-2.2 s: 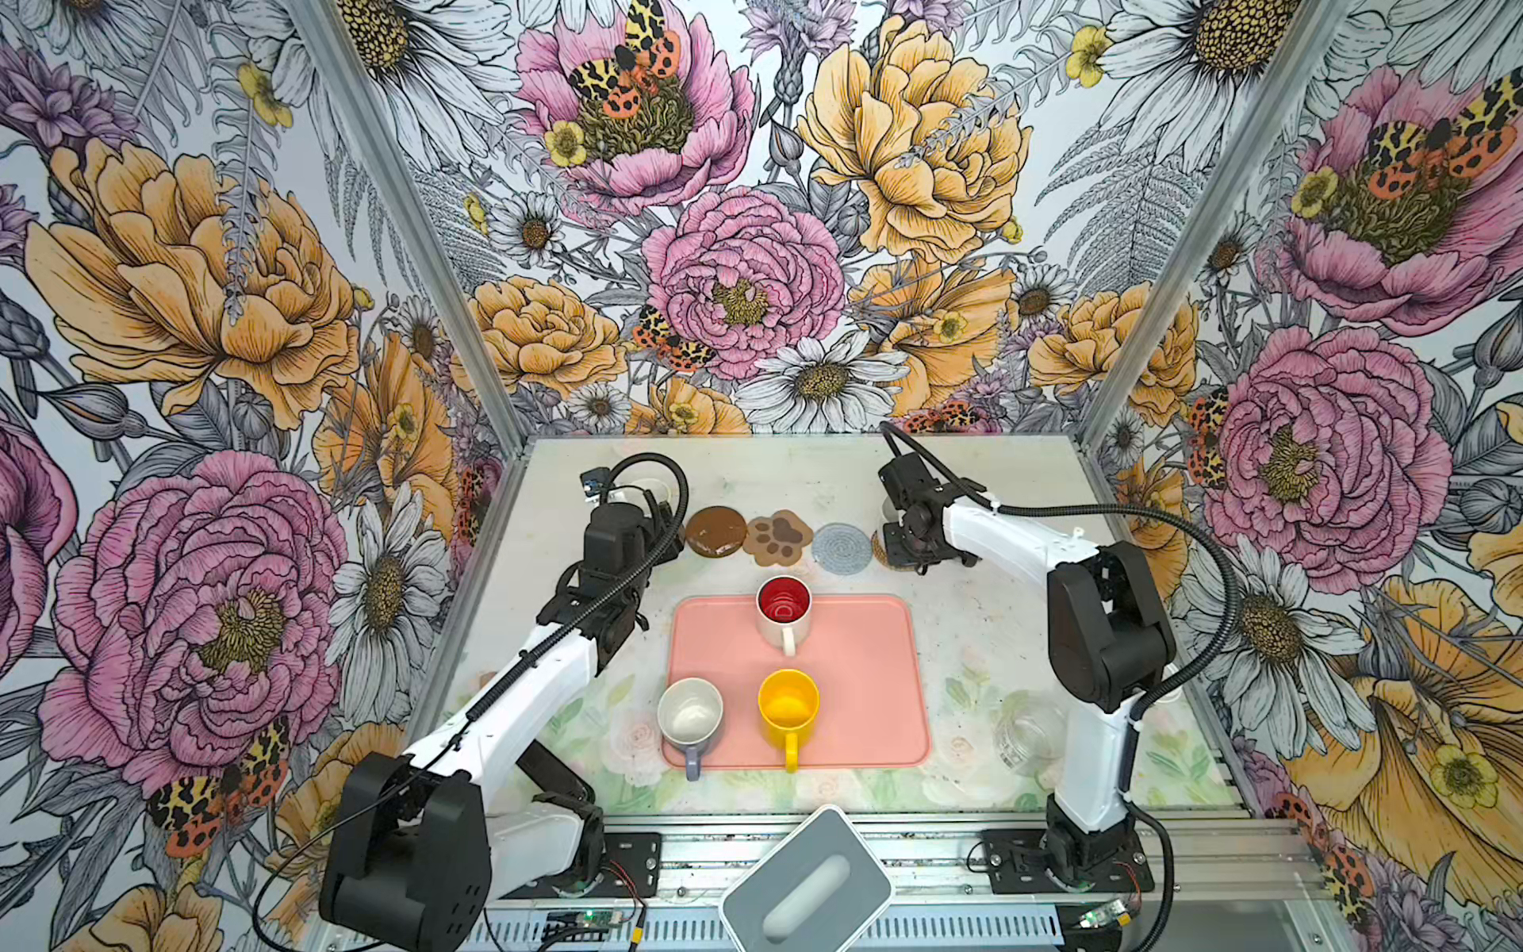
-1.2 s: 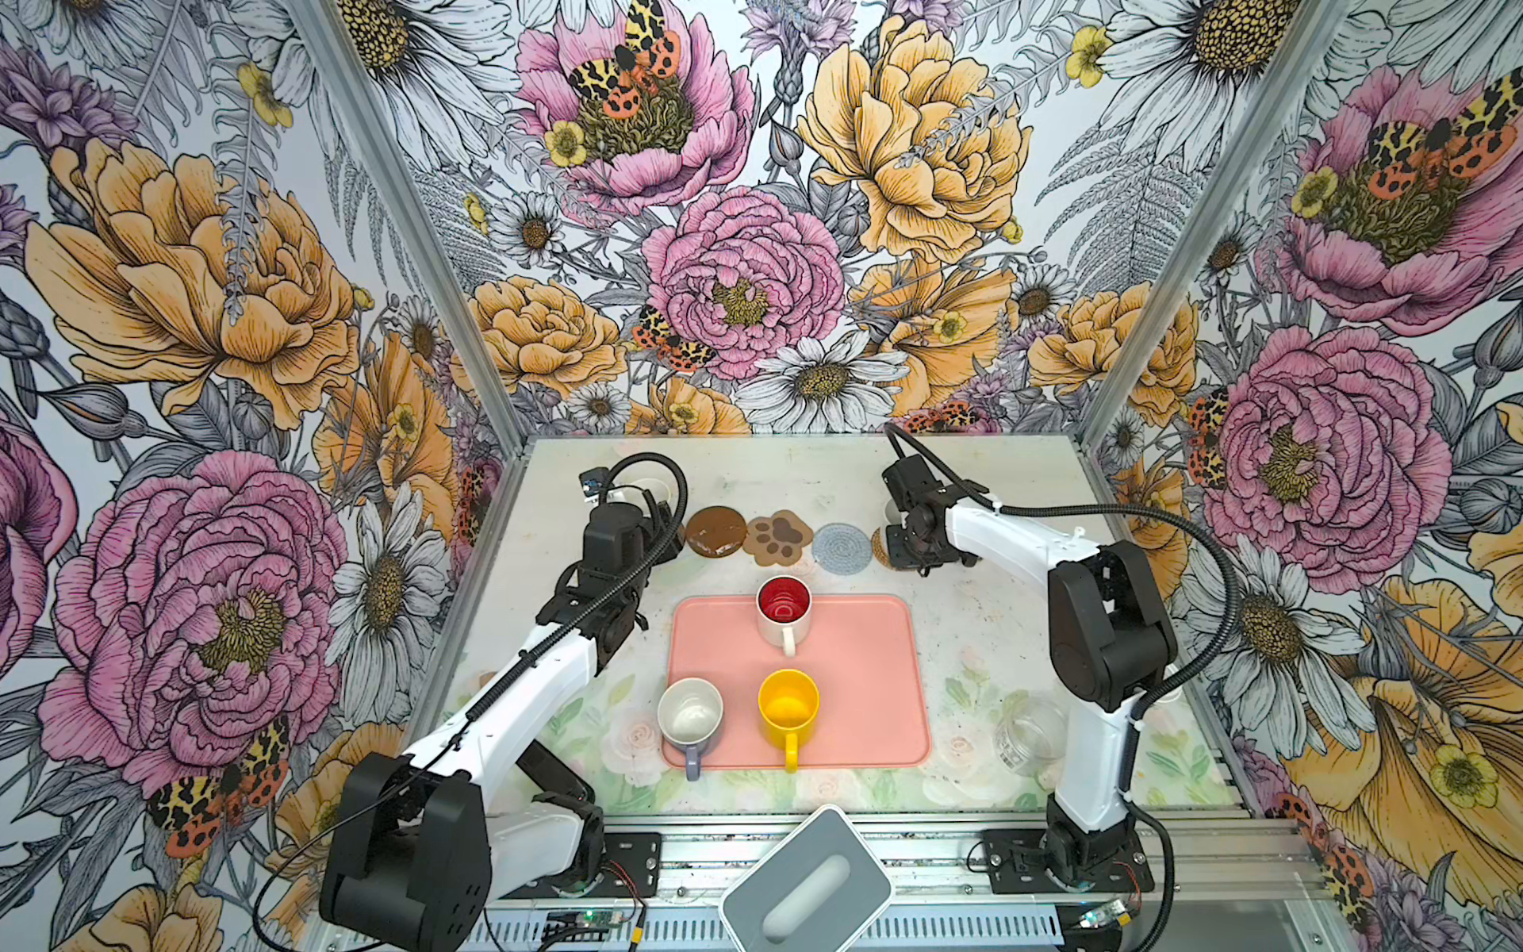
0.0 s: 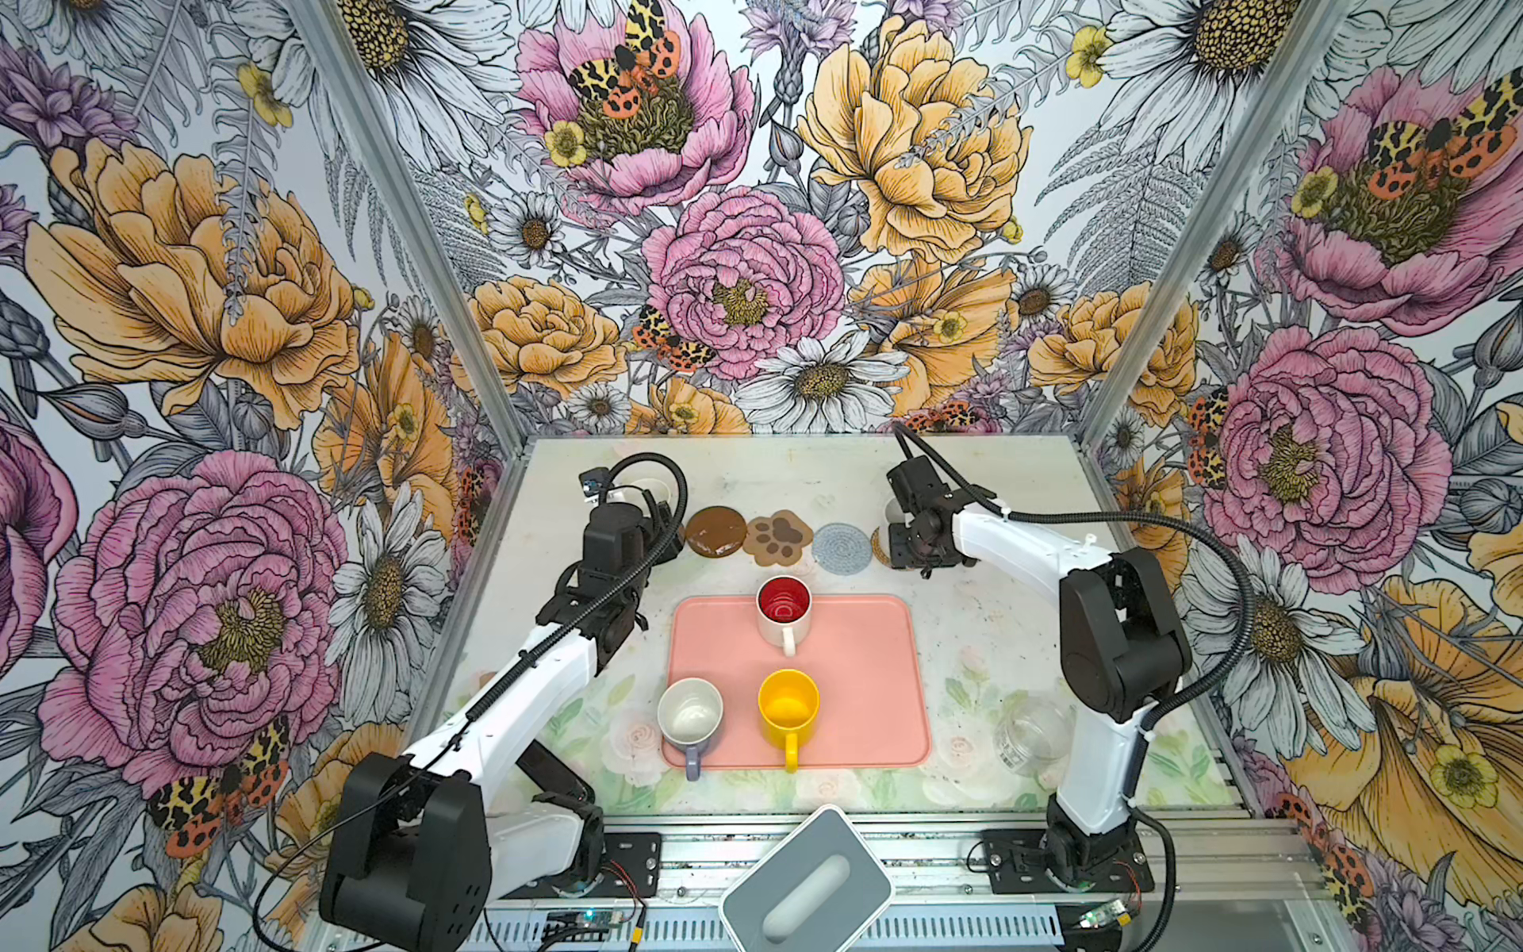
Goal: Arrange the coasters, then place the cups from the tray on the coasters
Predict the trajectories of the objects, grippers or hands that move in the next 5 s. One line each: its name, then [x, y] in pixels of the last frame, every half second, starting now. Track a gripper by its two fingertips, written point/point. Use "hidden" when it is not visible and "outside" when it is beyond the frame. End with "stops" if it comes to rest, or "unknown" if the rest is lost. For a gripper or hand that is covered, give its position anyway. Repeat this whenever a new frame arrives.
left gripper: [650, 538]/[676, 543] [650, 538]/[676, 543] [650, 538]/[677, 543] [662, 540]/[688, 547] [710, 567]/[734, 579] [760, 607]/[784, 619] [767, 616]/[793, 624] [774, 624]/[802, 629] stops
right gripper: [899, 543]/[928, 535] [898, 534]/[915, 513] [895, 532]/[902, 500] [888, 541]/[891, 505] [900, 548]/[903, 514] stops

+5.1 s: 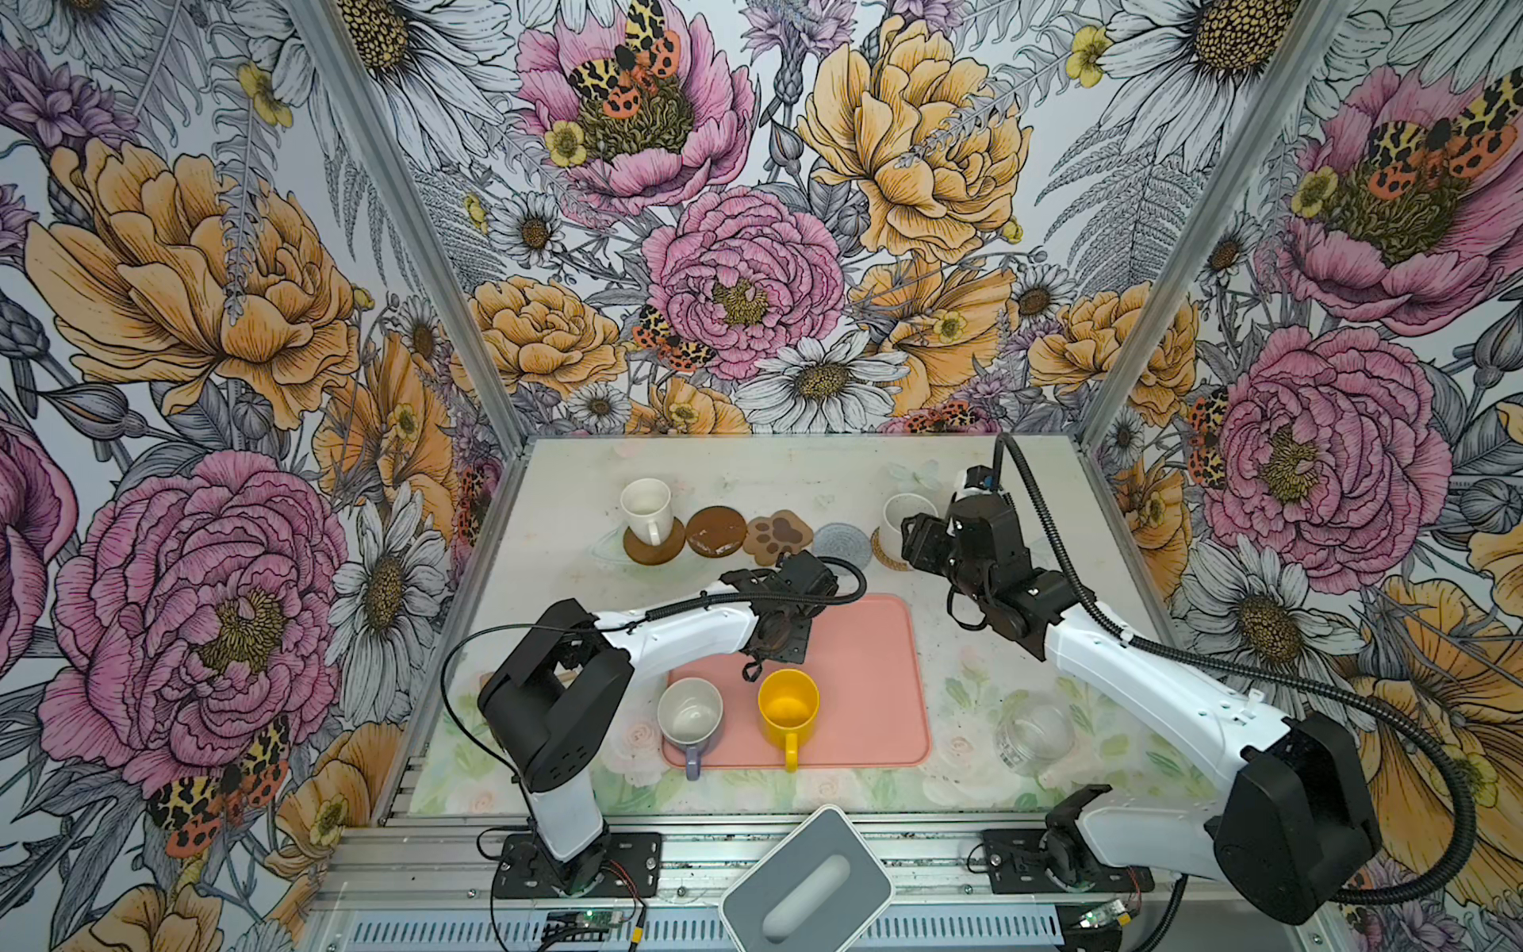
left gripper: [781, 631]/[797, 633] [775, 605]/[791, 607] [753, 564]/[770, 566] [729, 532]/[746, 534] [721, 526]/[738, 528] stops

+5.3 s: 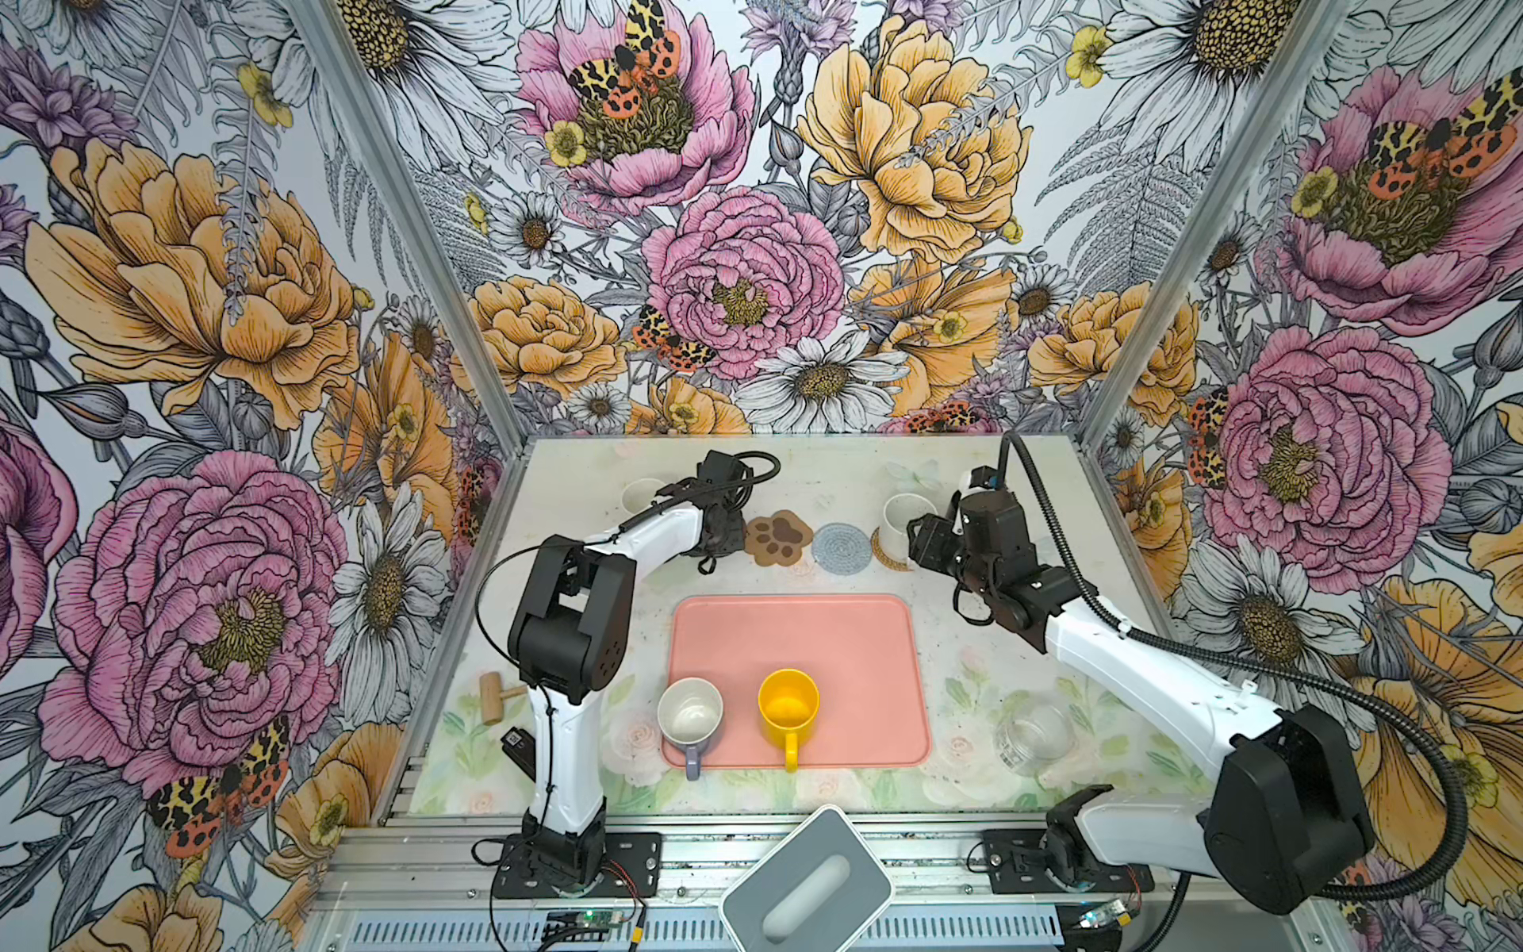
left gripper: [712, 533]/[728, 535] [708, 533]/[732, 535] [704, 519]/[733, 521] [712, 505]/[740, 509] [696, 520]/[723, 528] [681, 533]/[708, 542] [674, 533]/[700, 542] [667, 533]/[693, 541] stops
right gripper: [909, 555]/[911, 521] [909, 555]/[911, 521] [909, 555]/[911, 521] [904, 557]/[907, 524] [867, 575]/[862, 539] [833, 601]/[823, 564] [812, 656]/[808, 620] [791, 711]/[794, 677] [779, 734]/[793, 711] [776, 735]/[800, 722] [776, 735]/[802, 726]

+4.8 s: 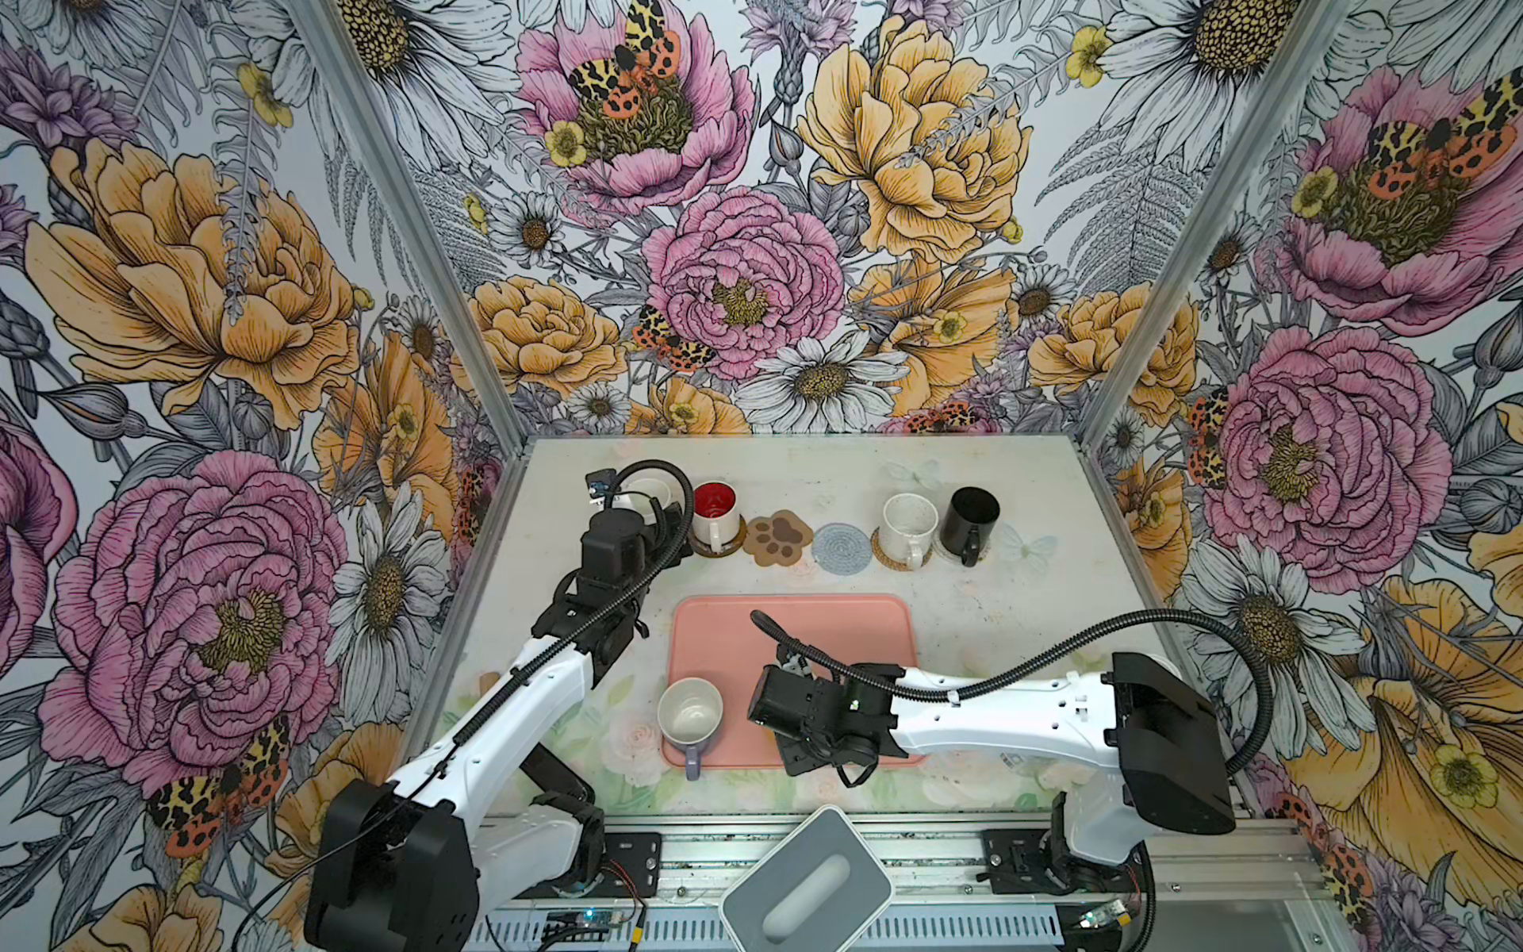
right gripper: [776, 735]/[802, 726] [777, 735]/[800, 727] [781, 731]/[798, 726] [787, 720]/[803, 715] [797, 701]/[814, 697] [797, 699]/[814, 694] [797, 697]/[814, 693] [798, 696]/[815, 691] stops

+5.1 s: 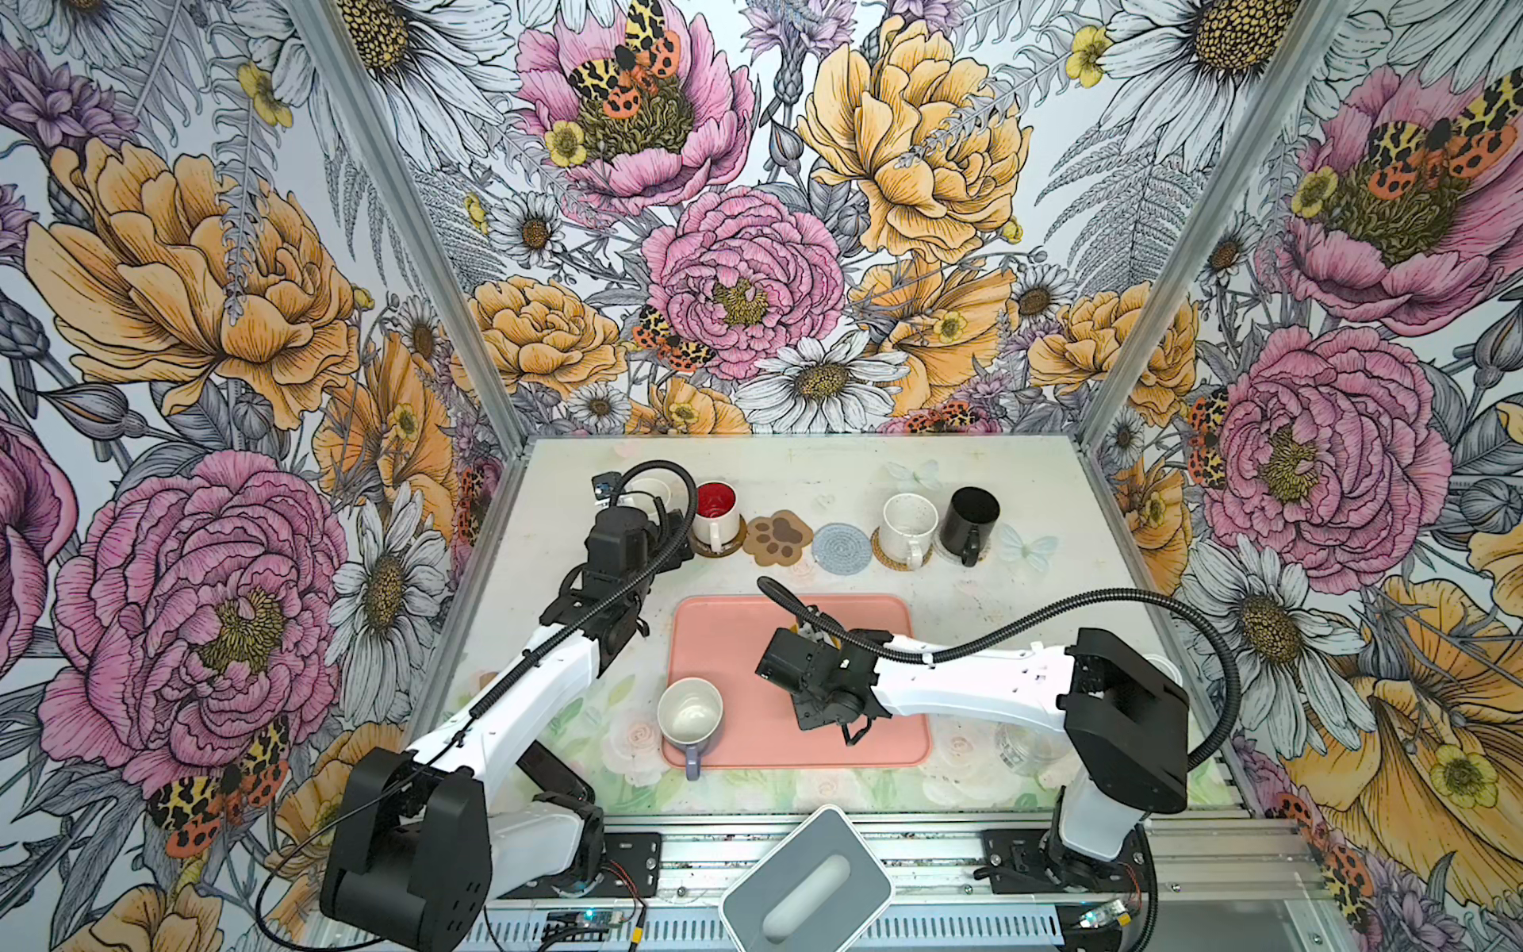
yellow mug: [809, 659] [811, 653] [820, 624] [830, 572] [837, 526] stops
right gripper: [802, 685]/[819, 681] [804, 679]/[821, 675] [814, 650]/[831, 645] [826, 599]/[842, 594] [830, 550]/[847, 545] stops

